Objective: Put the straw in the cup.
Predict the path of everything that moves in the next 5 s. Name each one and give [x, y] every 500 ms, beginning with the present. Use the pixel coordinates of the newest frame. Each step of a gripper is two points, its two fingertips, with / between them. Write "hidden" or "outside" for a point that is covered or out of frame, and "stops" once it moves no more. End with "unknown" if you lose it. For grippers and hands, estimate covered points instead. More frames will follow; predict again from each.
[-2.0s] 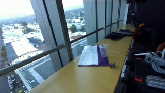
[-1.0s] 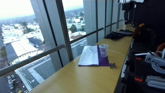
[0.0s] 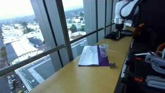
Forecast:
clear plastic straw: [114, 51] [114, 51] [114, 51] [114, 51] [114, 51] [114, 51] [116, 49] [120, 45] [122, 36] [122, 32] [118, 35]
gripper: [119, 37]/[118, 40] [116, 41]/[115, 45] [115, 46]/[114, 50] [114, 48]/[112, 52] [112, 50]/[111, 53] [111, 51]/[111, 51] [113, 51]/[113, 51] [119, 44]/[119, 44] [123, 31]/[123, 31] [121, 34]/[121, 34] [115, 36]/[115, 36]

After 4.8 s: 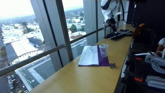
clear plastic straw: [119, 35] [116, 36] [115, 37] [114, 39] [113, 40] [113, 40] [112, 40] [112, 41] [108, 42] [105, 46] [105, 46]
gripper: [118, 36]/[118, 36] [115, 37]/[115, 37] [114, 38]/[114, 38] [112, 40]/[112, 40] [112, 41]/[112, 41] [112, 41]/[112, 41] [111, 42]/[111, 42] [111, 43]/[111, 42] [111, 42]/[109, 41] [110, 42]/[104, 37] [108, 37]/[103, 33]

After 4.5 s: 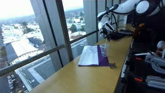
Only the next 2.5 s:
gripper: [109, 41]/[104, 37] [108, 37]/[103, 32] [107, 27]/[104, 24] [102, 26]/[100, 25] [102, 29]/[100, 30] [106, 31]/[104, 33]

